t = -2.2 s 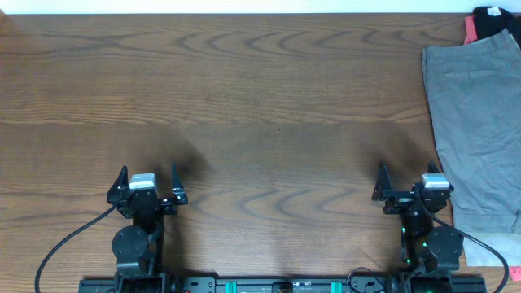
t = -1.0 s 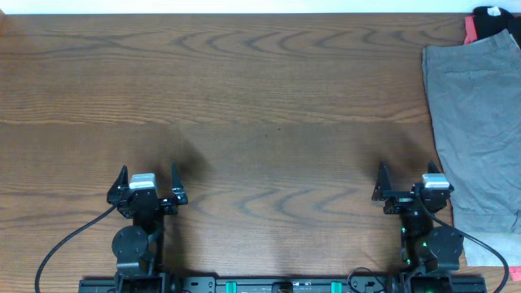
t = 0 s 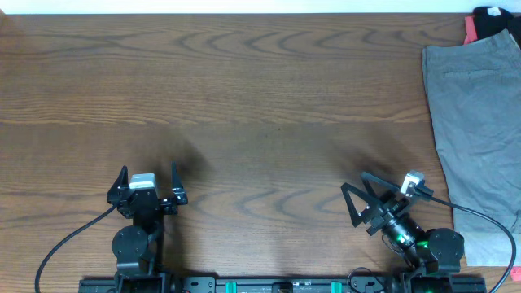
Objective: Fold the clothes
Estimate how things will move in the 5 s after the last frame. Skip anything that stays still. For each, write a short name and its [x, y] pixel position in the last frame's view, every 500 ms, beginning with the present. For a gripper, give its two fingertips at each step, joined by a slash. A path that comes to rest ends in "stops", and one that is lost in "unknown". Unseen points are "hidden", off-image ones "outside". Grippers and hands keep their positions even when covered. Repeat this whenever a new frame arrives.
grey shorts: [482, 132] [482, 132] [482, 132] [482, 132] [482, 132] [482, 132] [482, 132] [482, 132] [482, 132] [484, 130] [425, 129]
robot's right gripper: [344, 185]/[361, 175] [358, 177]/[380, 158] [377, 87]/[417, 86] [406, 31]/[453, 33] [409, 59]/[448, 51] [417, 69]/[454, 59] [421, 70]/[449, 62] [427, 69]/[444, 66] [433, 66]/[433, 66] [449, 54]/[449, 54] [422, 31]/[422, 31]

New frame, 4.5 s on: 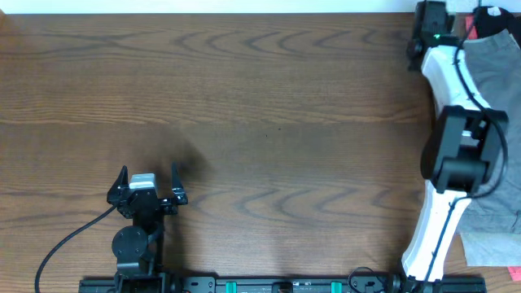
grey shorts: [484, 130] [425, 129] [366, 129] [310, 138] [277, 145] [277, 145] [277, 145] [277, 145] [279, 139] [283, 130] [288, 131]
robot's right gripper: [449, 54]/[449, 54] [422, 31]/[422, 31] [276, 62]/[276, 62] [180, 134]/[203, 121] [292, 107]/[336, 101] [362, 132]/[404, 140] [353, 156]/[383, 163] [349, 169]/[369, 174] [352, 158]/[352, 158] [366, 139]/[366, 139] [355, 140]/[390, 147]

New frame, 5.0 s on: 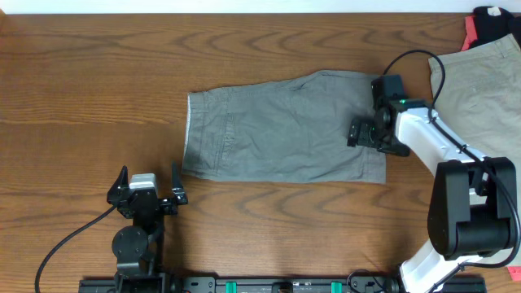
grey shorts: [288, 131] [288, 131] [288, 131] [288, 131] [288, 131] [288, 131] [288, 131] [288, 131] [288, 131] [289, 131] [275, 133]
robot's left gripper: [129, 167]/[173, 164] [129, 167]/[173, 164] [129, 167]/[173, 164] [136, 166]/[180, 165] [148, 155]/[190, 158] [165, 120]/[202, 120] [176, 127]/[207, 122] [183, 135]/[209, 129] [189, 137]/[213, 129] [197, 138]/[210, 133] [200, 142]/[201, 142]
robot's right gripper: [355, 140]/[391, 147] [371, 95]/[413, 105] [387, 90]/[430, 102] stops

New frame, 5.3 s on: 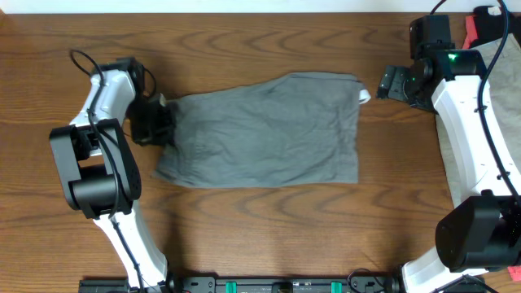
grey shorts: [265, 134] [244, 132] [238, 130] [242, 129] [244, 129] [245, 129] [247, 129] stops
robot's left gripper: [171, 143]/[171, 143] [144, 113]/[145, 113] [194, 104]/[195, 104] [236, 115]/[237, 115] [245, 119]/[246, 119] [238, 121]/[260, 124] [242, 121]/[265, 123] [256, 135]/[263, 136] [286, 157]/[291, 158] [291, 168]/[292, 168] [248, 124]/[276, 125]

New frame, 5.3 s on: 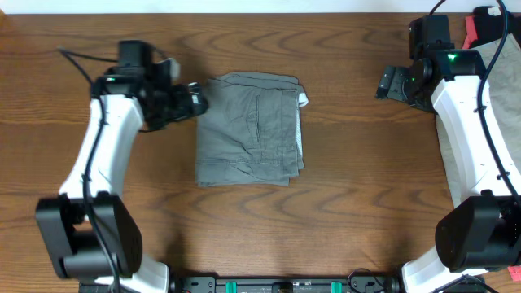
grey shorts: [249, 129] [249, 129] [251, 127] [174, 112] [85, 95] [101, 73] [105, 55] stops
robot's left gripper: [175, 116]/[208, 105] [191, 138]/[216, 127] [210, 130]/[211, 130] [162, 106]/[163, 105] [63, 130]/[63, 129] [100, 104]/[100, 103] [111, 90]/[112, 89] [109, 89]/[114, 74] [101, 112]/[110, 81] [97, 147]/[109, 108] [115, 187]/[141, 151]

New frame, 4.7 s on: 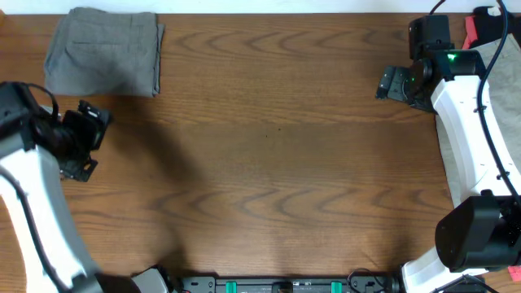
robot's left gripper: [96, 158]/[115, 120] [121, 201]/[148, 164] [120, 205]/[147, 168] [127, 179]/[166, 164] [140, 177]/[181, 173] [144, 174]/[184, 172] [144, 165]/[184, 164] [137, 167]/[178, 163] stops
robot's right gripper: [386, 90]/[429, 101] [386, 90]/[429, 101] [386, 90]/[429, 101] [386, 90]/[429, 101] [386, 90]/[429, 101] [386, 90]/[429, 101] [386, 90]/[429, 101] [387, 90]/[429, 101] [386, 90]/[429, 101] [386, 90]/[429, 101] [377, 80]/[424, 91]

